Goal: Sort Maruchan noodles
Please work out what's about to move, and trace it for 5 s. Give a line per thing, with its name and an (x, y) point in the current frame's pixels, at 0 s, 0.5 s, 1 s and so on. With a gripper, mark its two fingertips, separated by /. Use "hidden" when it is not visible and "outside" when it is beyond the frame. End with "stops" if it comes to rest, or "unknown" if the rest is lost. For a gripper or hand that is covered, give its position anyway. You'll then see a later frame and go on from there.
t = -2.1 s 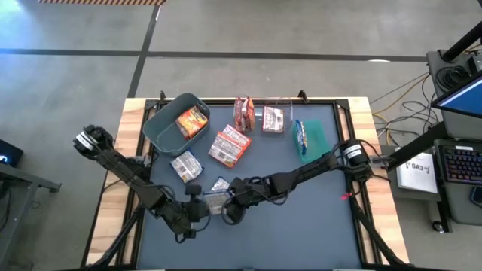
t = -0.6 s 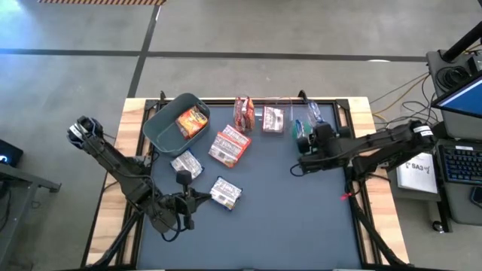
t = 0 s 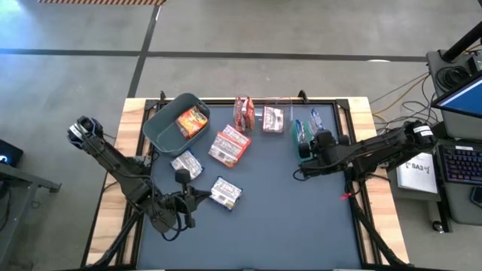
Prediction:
blue noodle packet: (316, 123) (312, 132) (310, 137) (310, 141) (310, 142) (309, 142) (308, 140) (309, 139) (308, 139) stops
robot's left gripper: (211, 193)/(211, 193) (211, 193)/(211, 193) (211, 193)/(211, 193) (211, 193)/(211, 193) (214, 188)/(214, 188) (215, 183)/(215, 183) stops
robot's right gripper: (315, 136)/(320, 135) (311, 139)/(320, 137) (307, 140)/(315, 138) (311, 142)/(316, 140) (318, 157)/(318, 157) (314, 159)/(314, 159) (314, 152)/(314, 152) (316, 148)/(316, 148) (312, 157)/(312, 157) (312, 152)/(312, 152) (312, 144)/(312, 144)

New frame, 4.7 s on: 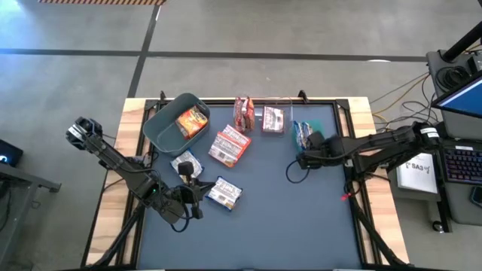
robot's left gripper: (215, 183)/(215, 183) (215, 183)/(215, 183) (216, 181)/(216, 181) (218, 182)/(218, 182) (218, 178)/(218, 178) (217, 167)/(217, 167) (218, 159)/(218, 159) (214, 156)/(214, 156) (202, 152)/(202, 152) (193, 139)/(193, 139) (190, 140)/(190, 140)
robot's right gripper: (313, 149)/(313, 149) (309, 141)/(309, 141) (287, 145)/(287, 145) (281, 147)/(281, 147) (276, 148)/(277, 148) (273, 147)/(273, 147) (267, 152)/(267, 152) (268, 154)/(268, 154) (256, 151)/(256, 151) (235, 149)/(235, 149) (231, 148)/(231, 148)

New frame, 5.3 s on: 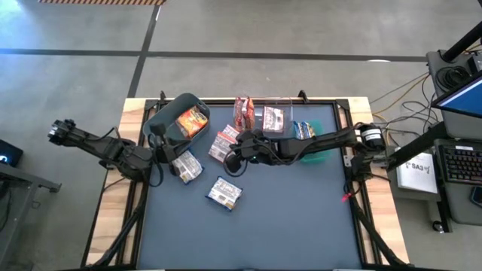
orange noodle packet: (226, 150) (226, 150) (226, 150) (222, 152) (218, 154) (216, 158) stops
robot's left gripper: (191, 140)/(191, 140) (191, 140)/(191, 140) (192, 140)/(192, 140) (193, 141)/(193, 141) (194, 141)/(194, 141) (202, 153)/(202, 153) (210, 166)/(210, 166) (209, 166)/(209, 166) (208, 167)/(208, 167) (207, 170)/(207, 170) (208, 172)/(208, 172)
robot's right gripper: (230, 146)/(230, 146) (229, 146)/(232, 143) (228, 150)/(238, 144) (234, 150)/(243, 145) (226, 154)/(232, 149) (229, 160)/(230, 160) (236, 170)/(236, 170) (236, 160)/(238, 158) (229, 166)/(237, 160) (217, 169)/(225, 164) (219, 167)/(223, 164)

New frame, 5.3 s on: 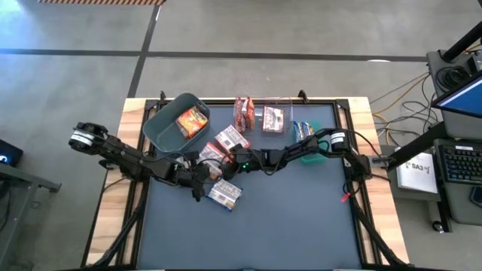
orange noodle packet: (215, 161) (214, 162) (214, 164) (214, 165) (214, 166) (213, 166) (213, 164) (203, 156) (180, 143) (169, 135) (171, 132)
robot's left gripper: (208, 172)/(208, 172) (209, 172)/(209, 172) (204, 162)/(205, 165) (208, 158)/(211, 172) (215, 160)/(216, 173) (217, 167)/(217, 173) (217, 166)/(217, 170) (210, 156)/(211, 160) (183, 127)/(185, 131) (178, 124)/(180, 127) (177, 120)/(181, 125)
robot's right gripper: (220, 166)/(222, 165) (221, 167)/(223, 164) (225, 173)/(226, 169) (223, 174)/(224, 170) (223, 176)/(224, 171) (224, 177)/(225, 172) (225, 175)/(226, 170) (229, 169)/(231, 164) stops

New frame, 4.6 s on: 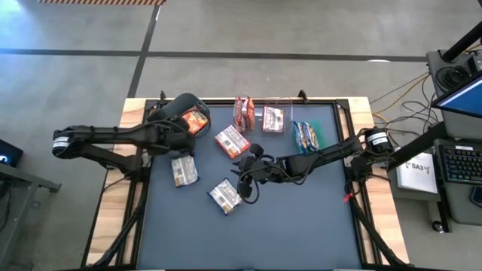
robot's left gripper: (177, 123)/(179, 126) (177, 121)/(181, 125) (174, 119)/(179, 126) (170, 115)/(176, 121) (180, 124)/(187, 131) (193, 138)/(198, 145) (188, 134)/(192, 141) (169, 117)/(169, 117) (165, 125)/(165, 125) (166, 131)/(166, 131) (169, 134)/(169, 134)

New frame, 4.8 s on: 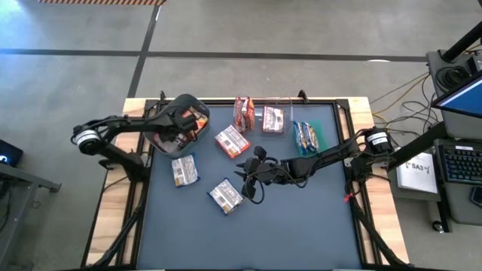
blue noodle packet: (225, 196) (225, 196) (225, 196) (225, 196) (225, 196) (225, 196) (225, 196) (225, 196) (227, 193) (229, 189) (231, 187)
robot's left gripper: (168, 134)/(168, 134) (169, 129)/(169, 129) (190, 131)/(190, 131) (201, 155)/(201, 155) (203, 154)/(203, 154) stops
robot's right gripper: (235, 171)/(236, 166) (234, 171)/(236, 166) (234, 171)/(236, 167) (248, 189)/(250, 185) (241, 186)/(243, 183) (234, 196)/(235, 193) (232, 202)/(230, 194) (232, 209)/(229, 202) (234, 210)/(231, 204) (232, 195)/(231, 194) (238, 192)/(238, 192)

